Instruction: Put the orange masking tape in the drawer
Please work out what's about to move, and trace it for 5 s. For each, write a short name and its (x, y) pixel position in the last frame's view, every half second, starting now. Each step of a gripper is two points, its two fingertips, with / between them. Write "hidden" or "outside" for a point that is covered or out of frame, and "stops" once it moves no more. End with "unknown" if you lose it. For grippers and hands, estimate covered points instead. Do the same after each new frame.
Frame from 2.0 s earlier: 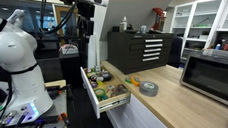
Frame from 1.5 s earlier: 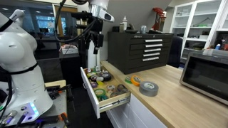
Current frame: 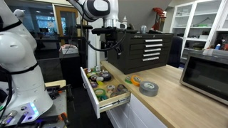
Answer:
gripper: (119, 59)/(107, 58) (127, 66)/(116, 65) (134, 70)/(122, 69) (138, 72)/(126, 72) (137, 73)/(126, 72) (135, 75)/(125, 75) (135, 78)/(125, 78) (136, 78)/(127, 78) (134, 80)/(130, 80) (133, 80)/(131, 80) (132, 80)/(130, 80)

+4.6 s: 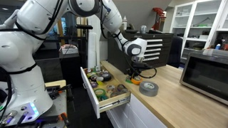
orange masking tape roll: (137, 80) (135, 79) (132, 79) (128, 77) (123, 74) (119, 73) (117, 81) (107, 81) (104, 84) (104, 89) (104, 93)
gripper: (133, 80)/(131, 80) (131, 80)/(130, 79) (129, 79)/(127, 78) (128, 77)/(126, 77) (124, 69)/(122, 69) (115, 73)/(113, 72) (114, 81)/(112, 80) (103, 80)/(101, 80) (100, 82)/(98, 82) (101, 88)/(100, 88) (107, 88)/(101, 88)

